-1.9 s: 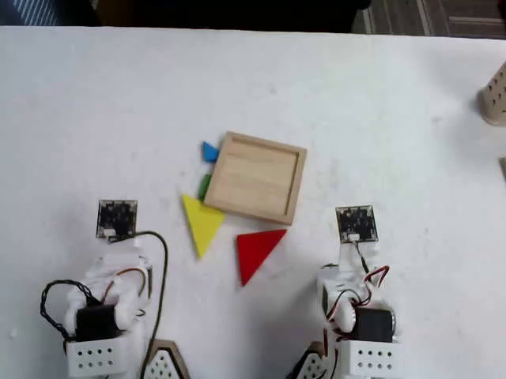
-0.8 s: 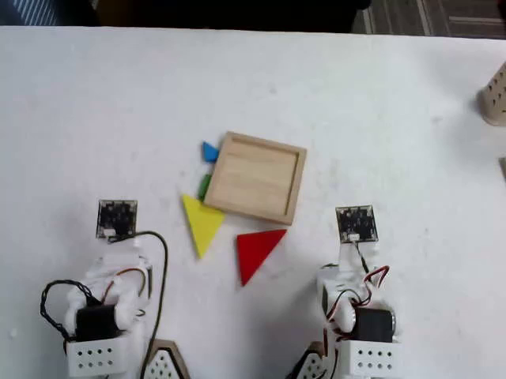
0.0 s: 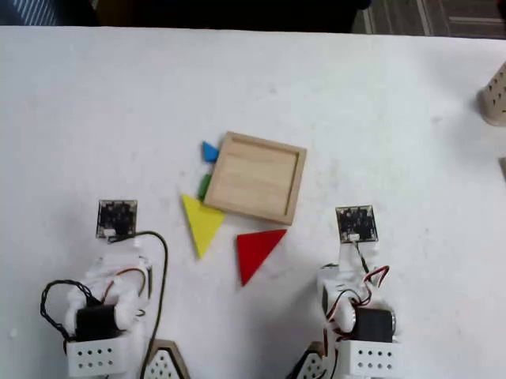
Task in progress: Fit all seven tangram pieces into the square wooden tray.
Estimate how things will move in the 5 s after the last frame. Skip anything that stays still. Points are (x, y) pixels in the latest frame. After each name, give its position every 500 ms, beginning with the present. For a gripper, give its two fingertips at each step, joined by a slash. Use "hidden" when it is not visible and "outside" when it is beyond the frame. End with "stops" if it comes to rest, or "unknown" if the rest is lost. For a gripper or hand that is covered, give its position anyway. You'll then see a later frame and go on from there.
square wooden tray: (255, 178) (255, 178) (255, 178) (255, 178) (255, 178) (255, 178) (255, 178) (255, 178) (255, 178) (255, 178) (277, 181)
left gripper: (131, 254)/(138, 254) (131, 254)/(138, 254) (131, 254)/(138, 254) (128, 252)/(134, 252) (119, 246)/(125, 246) (111, 213)/(118, 213) (115, 209)/(132, 207) (116, 211)/(148, 208) stops
right gripper: (342, 267)/(334, 267) (342, 267)/(334, 267) (342, 267)/(334, 267) (342, 267)/(334, 267) (342, 267)/(334, 267) (347, 266)/(339, 266) (357, 255)/(349, 253) (359, 217)/(344, 215) (328, 193)/(304, 193) (303, 184)/(280, 183) (323, 186)/(312, 185)

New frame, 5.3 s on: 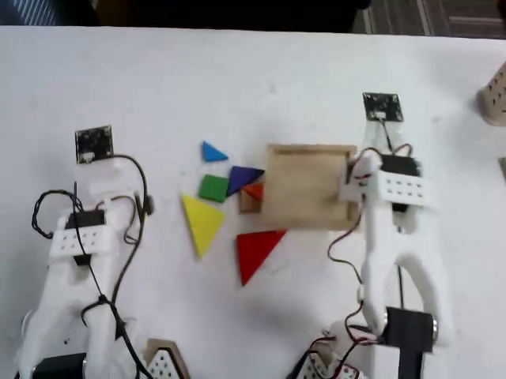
square wooden tray: (309, 187) (344, 208) (318, 215) (267, 215) (264, 219) stops
small light blue triangle: (213, 153) (213, 153) (211, 151) (203, 143) stops
green square: (213, 188) (213, 188) (203, 183) (171, 171) stops
large yellow triangle: (202, 222) (202, 222) (197, 222) (176, 221) (172, 221) (170, 221) (169, 220) (168, 220) stops
large red triangle: (256, 250) (256, 250) (246, 251) (208, 255) (202, 258) (201, 258) (201, 258) (200, 249) (199, 236) (198, 223) (198, 221)
dark purple triangle: (242, 178) (242, 177) (233, 173) (205, 161) (202, 160) (202, 160) (202, 160) (202, 159) stops
orange parallelogram: (267, 195) (266, 195) (248, 193) (204, 183) (199, 184) (198, 184) (198, 184) (197, 181) (194, 177) (191, 172) hidden
small brown triangle: (250, 204) (249, 204) (238, 206) (205, 209) (200, 211) (198, 212) (198, 212) (196, 208) (192, 202) (187, 196) (187, 195)
left gripper: (115, 211)/(150, 205) (115, 211)/(150, 205) (115, 211)/(150, 205) (115, 211)/(150, 205) (115, 211)/(150, 205) (111, 208)/(142, 202) (105, 205)/(132, 200) (97, 204)/(120, 198) (93, 204)/(113, 198) (89, 204)/(106, 198) (89, 204)/(105, 198)
right gripper: (357, 186)/(346, 186) (389, 195)/(378, 198) (362, 204)/(352, 206) (314, 202)/(303, 203) (320, 198)/(305, 200) (279, 225)/(265, 232) (226, 259)/(214, 273) (215, 249)/(204, 262) (218, 225)/(206, 236) (220, 201)/(207, 210) (212, 206)/(199, 216)

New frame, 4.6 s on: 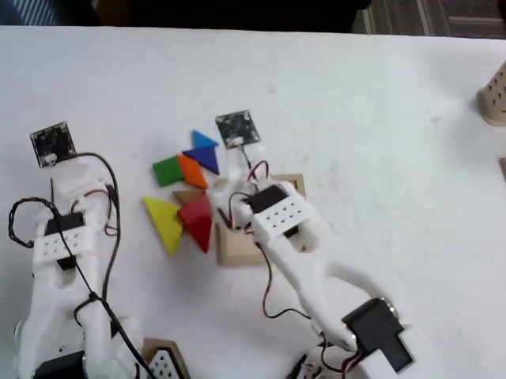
square wooden tray: (263, 220) (263, 220) (263, 220) (263, 220) (267, 220) (273, 220) stops
green square: (167, 171) (167, 171) (167, 171) (167, 171) (167, 171) (167, 171) (167, 171) (167, 171) (166, 172) (160, 176) (157, 178)
large red triangle: (198, 220) (198, 221) (198, 221) (201, 223) (210, 230) (217, 236) (217, 236) (217, 236) (217, 238) (216, 245) (216, 248)
orange parallelogram: (191, 171) hidden hidden hidden hidden (191, 171) (191, 171) (191, 172) (190, 174) (186, 181) (184, 184)
left gripper: (89, 204)/(105, 198) (89, 204)/(105, 198) (89, 204)/(105, 198) (89, 204)/(105, 198) (89, 204)/(105, 198) (84, 204)/(101, 197) (82, 204)/(98, 197) (81, 205)/(98, 197) (81, 205)/(97, 197) (81, 205)/(97, 197) (94, 185)/(114, 178)
right gripper: (221, 197)/(207, 205) (210, 209)/(197, 218) (205, 215)/(192, 224) (202, 211)/(190, 220) (207, 195)/(194, 203) (233, 138)/(216, 141) (225, 131)/(207, 134) (211, 145)/(192, 150) (206, 158)/(185, 162) (210, 173)/(191, 178) (248, 199)/(229, 205)

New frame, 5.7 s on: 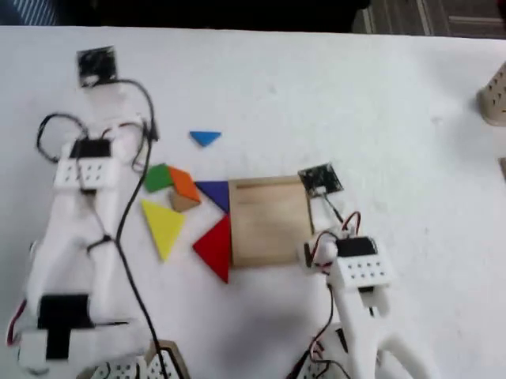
small light blue triangle: (205, 137) (205, 137) (206, 137) (211, 148) (210, 149) hidden hidden hidden hidden hidden hidden
left gripper: (124, 141)/(151, 136) (169, 118)/(185, 119) (189, 135)/(204, 140) (191, 145)/(206, 151) (182, 159)/(197, 164) (197, 168)/(211, 173) (199, 168)/(213, 174) (178, 168)/(192, 172) (162, 172)/(176, 176) (159, 186)/(177, 191) (173, 193)/(210, 200)

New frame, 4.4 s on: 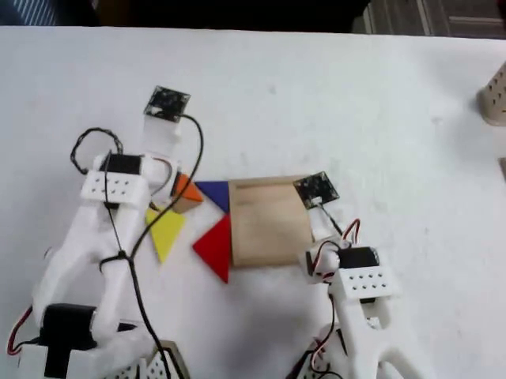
dark purple triangle: (217, 193) (217, 193) hidden hidden hidden (209, 194) (210, 193) (211, 192) (207, 193) (206, 193) (195, 194)
left gripper: (157, 186)/(173, 189) (168, 191)/(206, 200) (199, 204)/(236, 200) (201, 202)/(237, 197) (190, 199)/(224, 189) (185, 196)/(218, 183) (189, 193)/(221, 180) (194, 190)/(225, 177) (196, 189)/(224, 179) (198, 189)/(221, 183) (188, 193)/(209, 190)
right gripper: (329, 252)/(311, 260) (329, 252)/(311, 260) (329, 252)/(311, 260) (352, 253)/(334, 256) (360, 254)/(342, 256) (364, 255)/(346, 256) (363, 255)/(345, 256) (362, 254)/(344, 256) (362, 254)/(344, 256) (358, 255)/(340, 258) (357, 256)/(338, 259)

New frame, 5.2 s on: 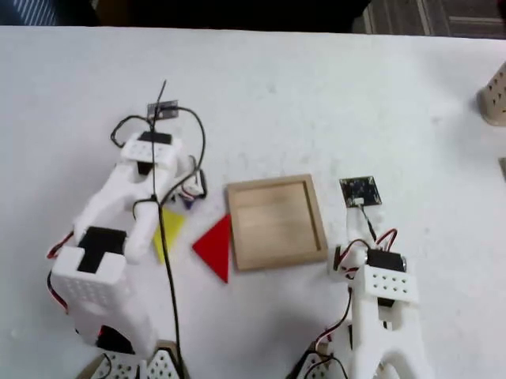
green square: hidden hidden hidden (138, 191) (138, 191) (138, 191) (138, 191) (130, 192) (124, 192) (119, 190) (118, 190)
dark purple triangle: (187, 195) (187, 186) (188, 184) (187, 179) (188, 179) (187, 182) (187, 178) (165, 177) (161, 174) (161, 169) (161, 168)
orange parallelogram: hidden (168, 179) hidden (161, 176) hidden hidden hidden hidden (143, 178) stops
small brown triangle: hidden hidden hidden (160, 195) hidden hidden hidden (153, 196) (152, 200) stops
left gripper: (181, 197)/(202, 194) (171, 180)/(214, 167) (187, 180)/(232, 167) (172, 178)/(215, 161) (175, 178)/(212, 165) (180, 178)/(210, 173) (181, 176)/(198, 174) (160, 179)/(178, 171) (157, 177)/(186, 164) (145, 166)/(178, 151) (148, 165)/(180, 152)

